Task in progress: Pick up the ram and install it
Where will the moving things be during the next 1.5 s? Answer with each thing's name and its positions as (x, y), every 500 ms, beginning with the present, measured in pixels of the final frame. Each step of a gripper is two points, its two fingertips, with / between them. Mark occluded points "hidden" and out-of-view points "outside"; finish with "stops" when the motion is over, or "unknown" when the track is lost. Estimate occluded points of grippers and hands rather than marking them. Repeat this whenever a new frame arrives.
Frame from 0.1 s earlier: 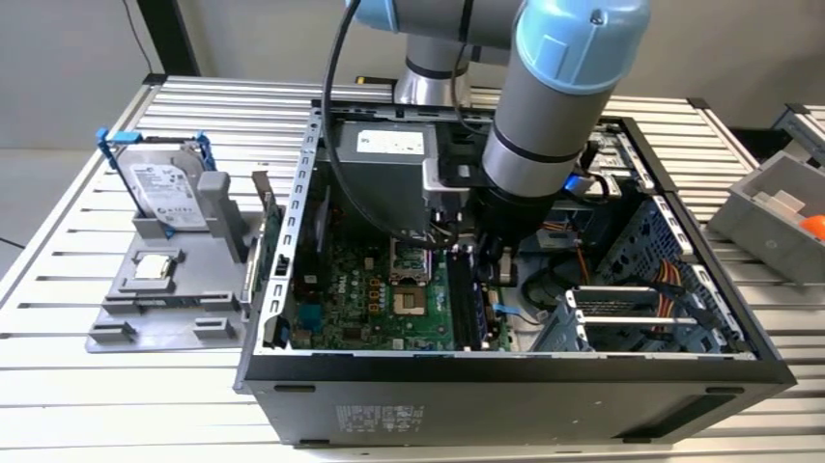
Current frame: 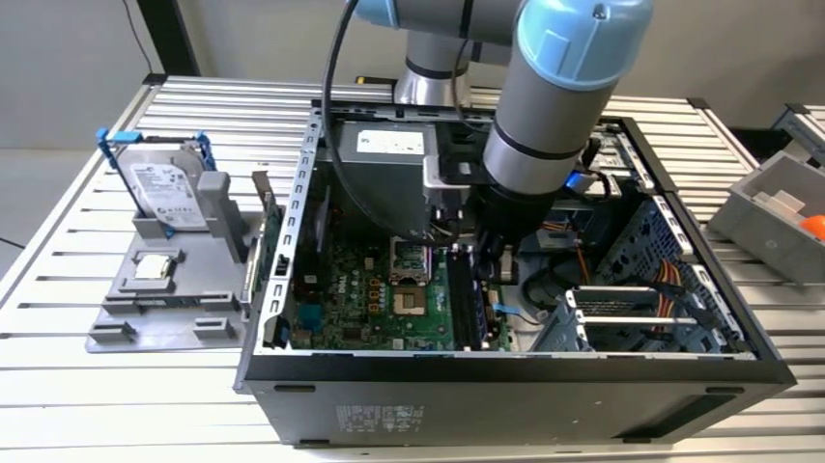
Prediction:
gripper: (479, 277)/(479, 277) (482, 270)/(482, 270) (485, 260)/(485, 260) (486, 258)/(486, 258)

